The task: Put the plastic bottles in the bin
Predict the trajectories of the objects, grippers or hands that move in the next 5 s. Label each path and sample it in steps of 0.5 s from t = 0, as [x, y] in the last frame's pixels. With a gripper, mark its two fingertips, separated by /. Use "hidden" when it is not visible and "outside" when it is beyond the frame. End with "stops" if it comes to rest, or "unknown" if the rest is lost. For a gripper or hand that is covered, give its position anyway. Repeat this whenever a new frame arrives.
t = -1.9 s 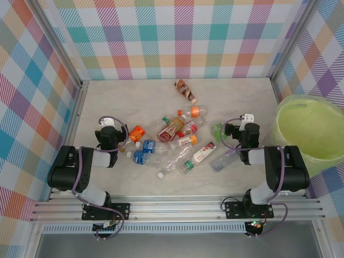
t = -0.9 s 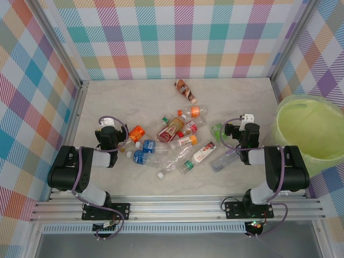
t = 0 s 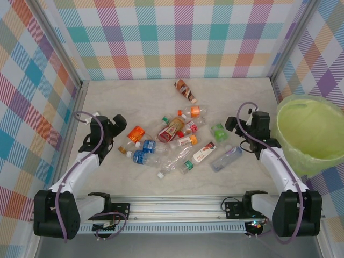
clear bluish bottle: [227, 159] [227, 159] [228, 161] [229, 158] [234, 133] [270, 106] hidden hidden hidden hidden hidden
robot's left gripper: [106, 130]/[120, 119] [108, 137]/[122, 125] [109, 139]/[123, 128] [108, 139]/[123, 128] [110, 140]/[124, 129] [112, 140]/[125, 127] [108, 141]/[120, 127] [100, 140]/[113, 126] [98, 142]/[111, 128] [102, 139]/[116, 126] [111, 140]/[126, 131]
robot's right gripper: [230, 121]/[247, 127] [225, 155]/[240, 167] [218, 158]/[233, 168] [224, 160]/[232, 166] [224, 137]/[233, 139] [256, 97]/[267, 98] [300, 101]/[313, 105] [304, 123]/[316, 129] [295, 125]/[315, 134] [280, 110]/[303, 124] [241, 105]/[258, 113]

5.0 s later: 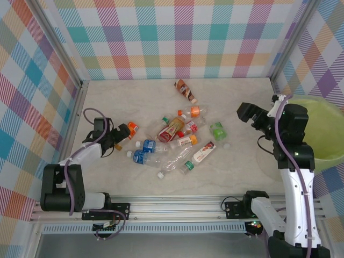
orange-label bottle with gold cap: [127, 135] [132, 136] [128, 136] [124, 129] [148, 119] [165, 120] [173, 122] [187, 119] hidden hidden hidden
robot's left gripper: [111, 140]/[126, 130] [121, 137]/[136, 133] [124, 142]/[134, 139] [120, 136]/[130, 134] [139, 119]/[147, 117] [166, 124]/[172, 128] [171, 128]/[177, 133] [165, 124]/[177, 133] [137, 117]/[155, 121] [123, 124]/[140, 118] [121, 133]/[136, 123]
robot's right gripper: [242, 105]/[259, 113] [234, 107]/[250, 114] [230, 110]/[246, 117] [214, 115]/[229, 120] [183, 116]/[197, 118] [174, 109]/[184, 109] [166, 114]/[175, 113] [172, 112]/[179, 111] [229, 96]/[242, 96] [288, 83]/[306, 86] [307, 111]/[322, 116]

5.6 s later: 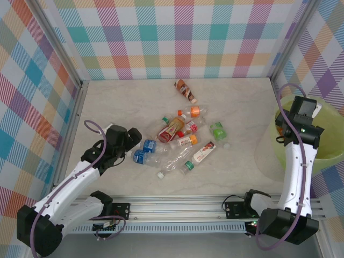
orange-label bottle with gold cap: [283, 130] hidden hidden hidden [288, 143] stops
blue-label water bottle: [145, 159] [145, 159] [145, 159] [146, 158] [147, 158] [143, 154] [150, 144] [157, 136] [162, 134] [165, 132] [171, 130]
blue-label water bottle: [154, 147] [154, 147] [154, 147] [154, 147] [155, 146] [154, 147] [150, 153] [150, 155] [150, 154] [151, 153] [152, 152]
robot's left gripper: [120, 146]/[135, 134] [120, 152]/[134, 139] [121, 159]/[132, 144] [127, 162]/[132, 150] [134, 154]/[136, 150] [128, 147]/[130, 143] [143, 127]/[146, 125] [154, 118]/[157, 117] [159, 116]/[162, 115] [157, 119]/[167, 114] [143, 117]/[154, 110]
robot's right gripper: [287, 118]/[311, 130] [284, 112]/[308, 125] [252, 95]/[267, 97] [214, 116]/[226, 112] [188, 127]/[201, 119] [186, 125]/[202, 119] [172, 136]/[186, 128] [154, 143]/[168, 137] [151, 139]/[161, 135] [156, 136]/[164, 133] [162, 135]/[171, 133]

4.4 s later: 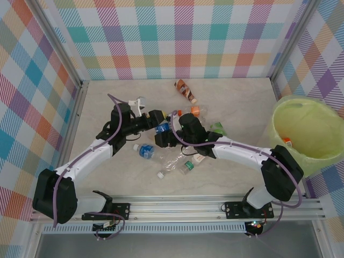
blue-label water bottle: [164, 133] [168, 131] [184, 125] [229, 106] [275, 97] [310, 108] hidden hidden hidden hidden [300, 147]
robot's left gripper: [159, 118]/[166, 115] [150, 116]/[160, 110] [131, 126]/[143, 115] [132, 131]/[143, 119] [130, 138]/[141, 125] [128, 141]/[138, 127] [125, 143]/[136, 128] [124, 148]/[136, 134] [124, 150]/[135, 135] stops
robot's right gripper: [154, 138]/[163, 134] [160, 136]/[169, 133] [175, 128]/[185, 122] [207, 105]/[221, 97] [267, 89]/[288, 89] [302, 107]/[320, 112] [301, 121]/[321, 130] [286, 114]/[311, 126] [236, 105]/[256, 109] [203, 119]/[223, 121] [208, 131]/[227, 133]

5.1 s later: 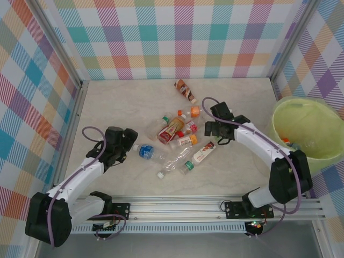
green-label bottle: [220, 134] [220, 134] [220, 135] [225, 124] [233, 112] [256, 106] [291, 106] [318, 111] hidden hidden hidden
robot's right gripper: [210, 130]/[230, 132] [211, 132]/[228, 129] [212, 134]/[222, 131] [218, 122]/[227, 120] [221, 106]/[231, 105] [245, 99]/[257, 97] [278, 97]/[293, 98] [314, 109]/[329, 113] [322, 123]/[343, 132] [307, 117]/[334, 130] [262, 104]/[284, 111]

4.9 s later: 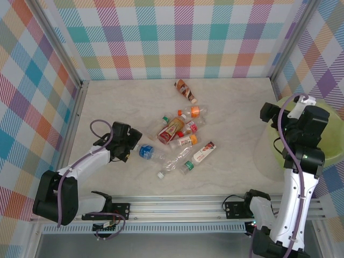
blue-label water bottle: [150, 153] [150, 153] [150, 153] [150, 153] [152, 150] [161, 139] [173, 135] [175, 133] [178, 131] [194, 122] [210, 113]
robot's left gripper: [129, 153]/[139, 137] [132, 152]/[140, 139] [134, 150]/[140, 142] [136, 148]/[139, 144] [136, 143]/[139, 139] [145, 122]/[148, 120] [166, 120]/[169, 118] [169, 118]/[172, 117] [164, 119]/[175, 112] [144, 127]/[154, 114] [138, 133]/[148, 119]
robot's right gripper: [269, 105]/[292, 113] [245, 107]/[261, 108] [216, 115]/[230, 113] [194, 125]/[209, 121] [187, 127]/[204, 122] [178, 129]/[193, 125] [168, 139]/[181, 133] [167, 140]/[176, 137] [169, 139]/[176, 136] [181, 136]/[190, 132] [201, 116]/[213, 111]

